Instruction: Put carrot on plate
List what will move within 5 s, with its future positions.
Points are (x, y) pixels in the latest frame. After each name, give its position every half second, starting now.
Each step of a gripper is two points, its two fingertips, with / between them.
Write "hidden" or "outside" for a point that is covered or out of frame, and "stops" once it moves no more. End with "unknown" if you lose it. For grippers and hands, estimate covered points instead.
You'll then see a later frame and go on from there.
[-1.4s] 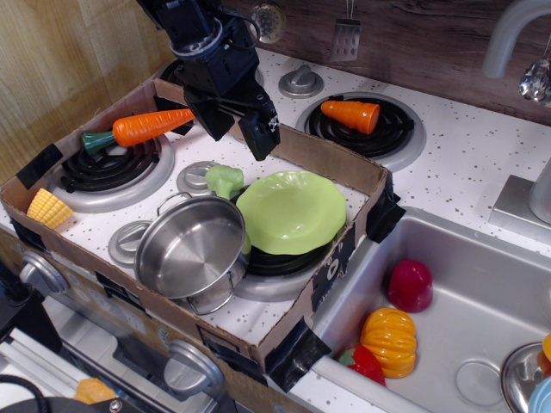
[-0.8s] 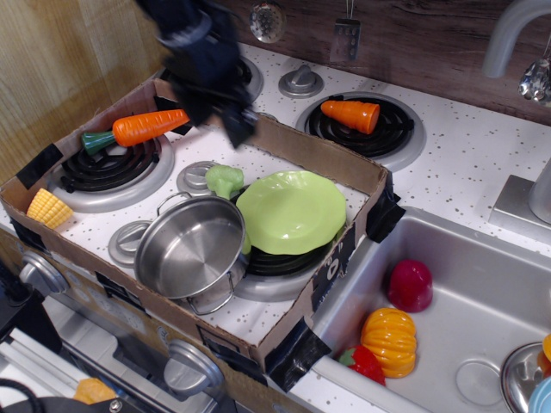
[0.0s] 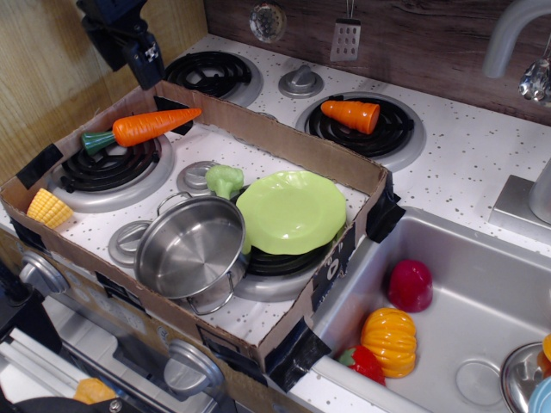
orange toy carrot with green stem: (140, 129) (139, 129) (137, 128) (128, 125) (116, 102) (129, 63) (180, 78) (226, 106) (263, 146) (285, 174) (276, 208)
black robot gripper: (115, 70)/(147, 89) (123, 90)/(153, 109) (130, 110)/(159, 129) (135, 117)/(157, 132) (127, 102)/(148, 118) (138, 59)/(162, 73) (176, 73)/(212, 83) (215, 102)/(255, 108) (244, 140)/(287, 144) (263, 168)/(307, 168) (256, 187)/(306, 184)

